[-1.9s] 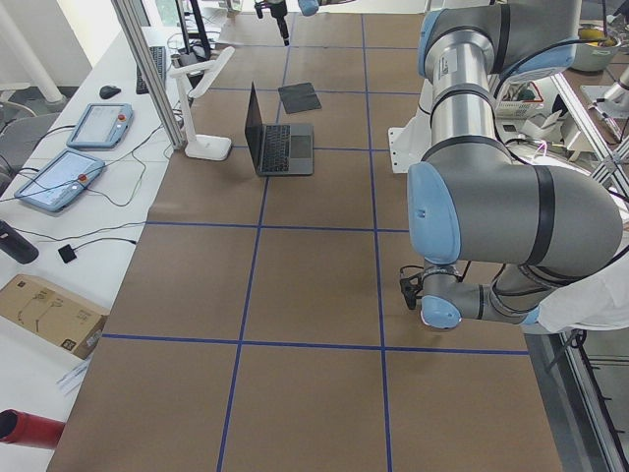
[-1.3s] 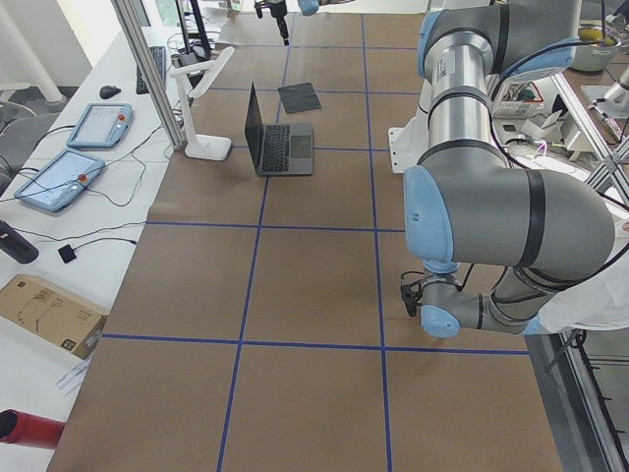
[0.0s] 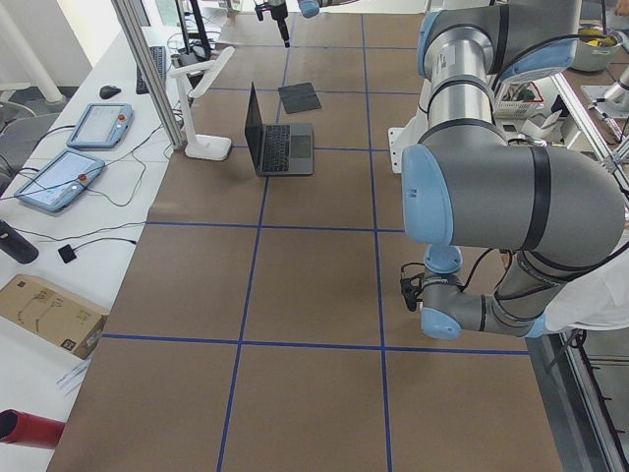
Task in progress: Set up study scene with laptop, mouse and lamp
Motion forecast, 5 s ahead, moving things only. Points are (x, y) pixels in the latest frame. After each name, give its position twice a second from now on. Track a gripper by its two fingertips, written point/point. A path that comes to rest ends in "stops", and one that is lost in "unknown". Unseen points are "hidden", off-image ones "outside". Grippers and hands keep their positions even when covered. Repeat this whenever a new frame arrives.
white computer mouse: (437, 310) (421, 281) (404, 252) (375, 217) (350, 181) (333, 140) (321, 123) (310, 108) (305, 98) stops
robot's left gripper: (443, 317)/(438, 299) (433, 288)/(429, 270) (405, 261)/(404, 245) (374, 232)/(374, 217) (350, 188)/(351, 175) (333, 149)/(335, 138) (317, 122)/(319, 113) (304, 111)/(306, 103) (305, 106)/(306, 98) (309, 101)/(309, 92) (307, 100)/(307, 91)

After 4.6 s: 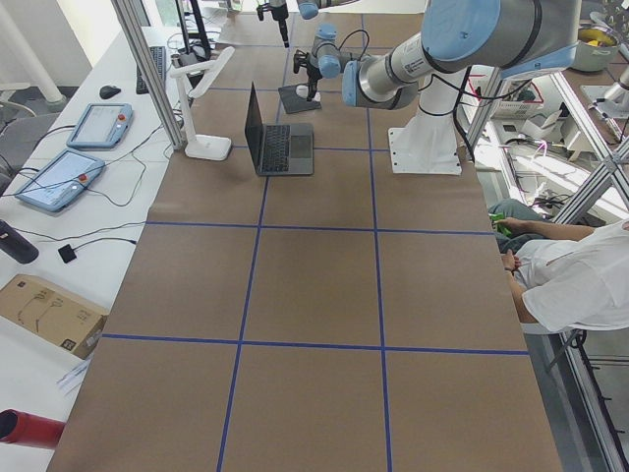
robot's left gripper: (309, 101)/(309, 92) (307, 101)/(307, 91) (306, 102)/(306, 89) (305, 99)/(305, 85) (301, 96)/(301, 82) (288, 123)/(290, 108) (268, 179)/(277, 162) (248, 253)/(264, 233) (243, 313)/(258, 284) (244, 327)/(256, 295) (248, 325)/(258, 293)
robot's right gripper: (287, 48)/(285, 39) (287, 48)/(285, 39) (287, 48)/(286, 39) (287, 48)/(286, 39) (286, 47)/(285, 38) (284, 42)/(283, 33) (283, 41)/(283, 31) (285, 39)/(285, 30) (294, 31)/(293, 22) (299, 26)/(299, 17) (304, 25)/(304, 16)

